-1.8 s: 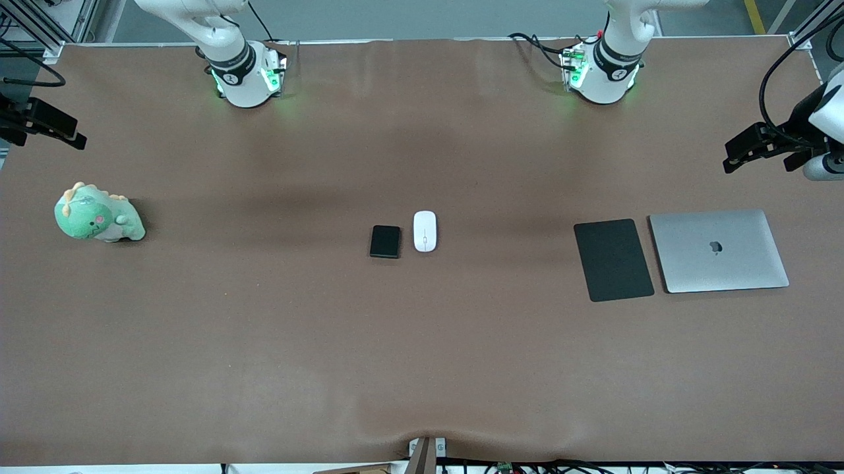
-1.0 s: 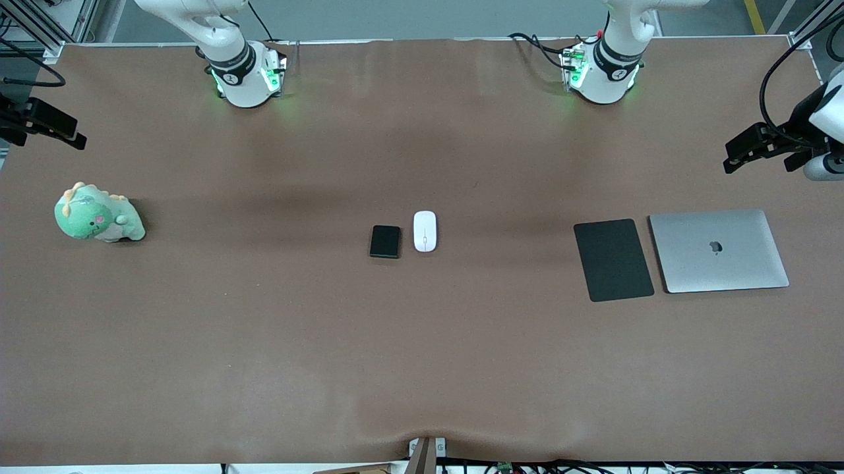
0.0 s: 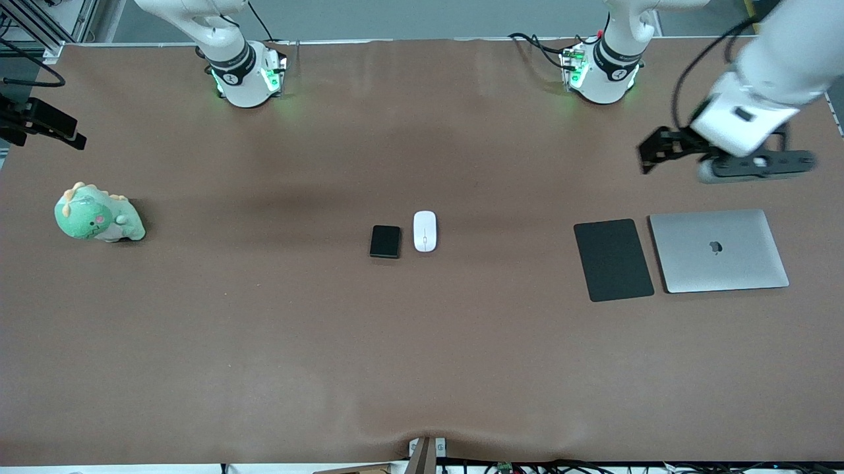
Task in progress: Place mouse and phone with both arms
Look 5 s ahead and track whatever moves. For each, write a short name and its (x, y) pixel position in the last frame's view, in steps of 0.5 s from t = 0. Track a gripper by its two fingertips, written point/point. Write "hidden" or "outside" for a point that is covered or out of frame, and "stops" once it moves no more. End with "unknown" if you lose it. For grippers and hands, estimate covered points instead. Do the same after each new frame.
robot's left gripper: (646, 170)/(700, 166) (501, 148)/(551, 146) (420, 135)/(466, 132) (415, 186)/(455, 184) (417, 213)/(453, 211) (409, 216)/(443, 215) (414, 228)/(447, 227) (410, 233)/(443, 232) (413, 234)/(439, 233) (413, 237)/(434, 236) (445, 239)/(469, 235)
robot's right gripper: (27, 141)/(83, 144) (27, 142)/(82, 145) (37, 150)/(91, 153) (48, 160)/(101, 163) (68, 175)/(118, 178) (83, 186)/(132, 187) (114, 203)/(163, 201) (135, 209)/(182, 206) (156, 216)/(201, 213) (183, 222)/(227, 221) (218, 233)/(260, 232)

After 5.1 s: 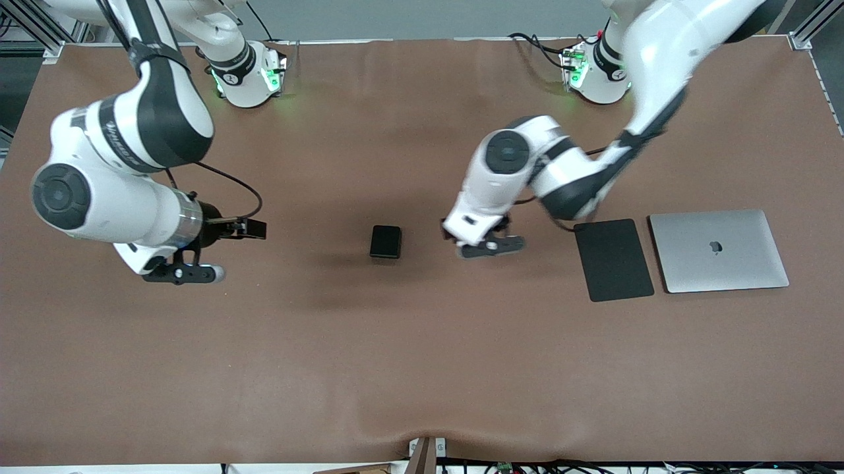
white computer mouse: hidden (571, 248) (637, 251) (617, 242) (617, 252) stops
small black phone: (385, 241) (385, 241) (385, 241) (385, 241) (385, 241) (385, 241) (385, 241) (385, 241) (378, 244) (362, 251) (333, 256)
robot's left gripper: (456, 240)/(481, 236) (559, 254)/(582, 247) (626, 257)/(649, 251) (610, 244)/(633, 243) (611, 254)/(634, 254) (603, 263)/(638, 264) (622, 272)/(661, 271) (659, 265)/(702, 265) (677, 258)/(723, 256) (709, 236)/(755, 234) (698, 180)/(752, 178)
robot's right gripper: (222, 234)/(264, 234) (261, 244)/(302, 244) (310, 247)/(349, 247) (342, 251)/(378, 250) (356, 252)/(392, 251) (358, 244)/(392, 247) (365, 241)/(397, 246) (369, 240)/(402, 244) (374, 241)/(400, 245) (360, 245)/(387, 251) (317, 252)/(344, 261)

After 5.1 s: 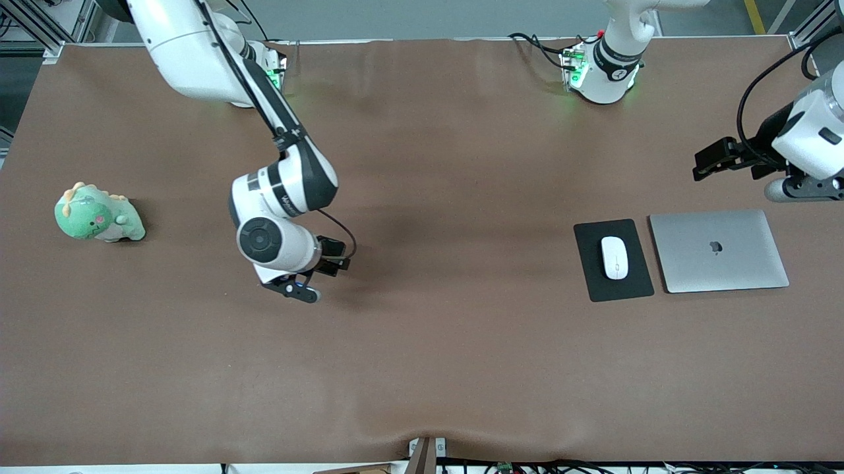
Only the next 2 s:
small black phone: (328, 257) (266, 251) (227, 247) (211, 239) (211, 234)
robot's left gripper: (697, 177)/(751, 175) (701, 173)/(755, 173) (707, 179)/(761, 178) (709, 181)/(763, 180) (714, 179)/(769, 178)
robot's right gripper: (312, 252)/(340, 261) (253, 249)/(281, 256) (214, 247)/(241, 250) (198, 239)/(224, 242) (195, 234)/(221, 235)

